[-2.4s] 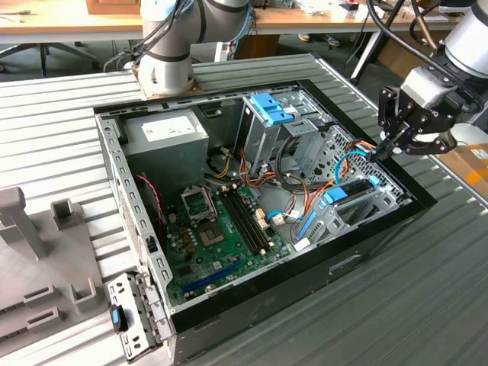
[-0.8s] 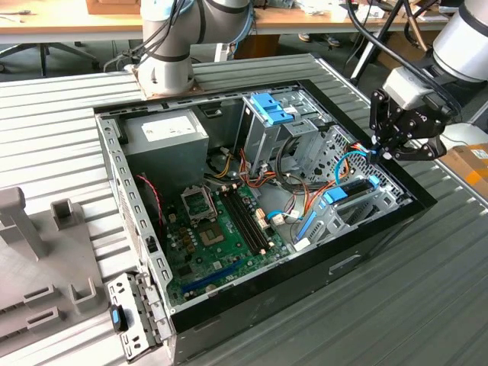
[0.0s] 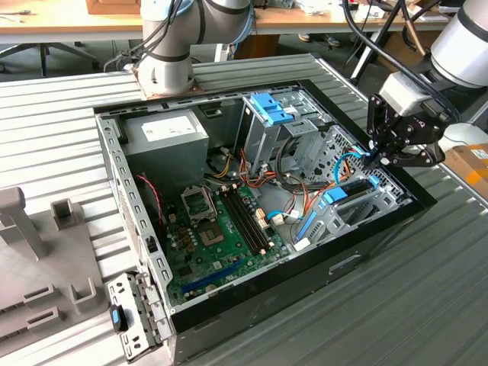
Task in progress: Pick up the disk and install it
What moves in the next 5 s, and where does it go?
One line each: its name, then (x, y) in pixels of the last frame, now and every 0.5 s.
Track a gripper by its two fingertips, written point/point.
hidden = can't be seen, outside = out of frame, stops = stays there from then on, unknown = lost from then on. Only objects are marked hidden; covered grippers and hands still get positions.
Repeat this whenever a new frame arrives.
black power connector with orange wires: (367, 165) (366, 166) (365, 168) (364, 169) (361, 174) (359, 178) (357, 180) stops
gripper: (372, 161)/(375, 165) (372, 162)/(375, 166) (370, 164)/(373, 168) (370, 165)/(373, 169) (368, 169)/(370, 173) (366, 171)/(369, 175) (365, 174)/(368, 178) stops

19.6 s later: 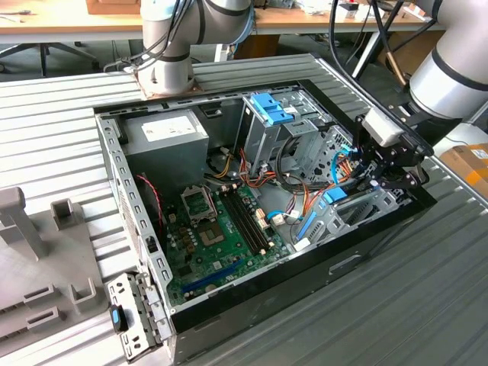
gripper: (358, 176)/(366, 186) (361, 171)/(370, 181) (366, 164)/(375, 175) (371, 157)/(380, 168) (374, 153)/(383, 163) (374, 152)/(383, 163) (374, 152)/(384, 163) (375, 152)/(384, 162) (375, 152)/(384, 162) (377, 148)/(387, 159) (371, 146)/(380, 157)

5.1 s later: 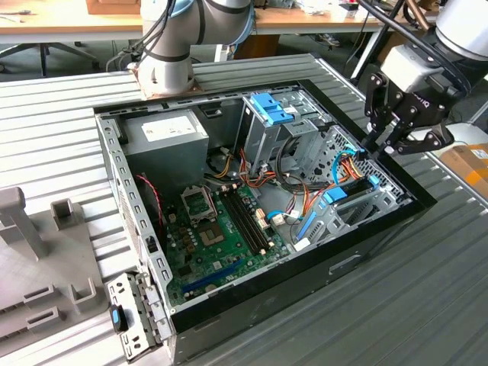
gripper: (369, 144)/(378, 155) (366, 144)/(375, 154) (363, 146)/(372, 157) (361, 148)/(370, 159) (365, 154)/(365, 154) (364, 154)/(365, 154) (361, 150)/(361, 150) (361, 149)/(361, 150) (360, 149)/(361, 150) (355, 150)/(361, 158) (353, 154)/(359, 161)

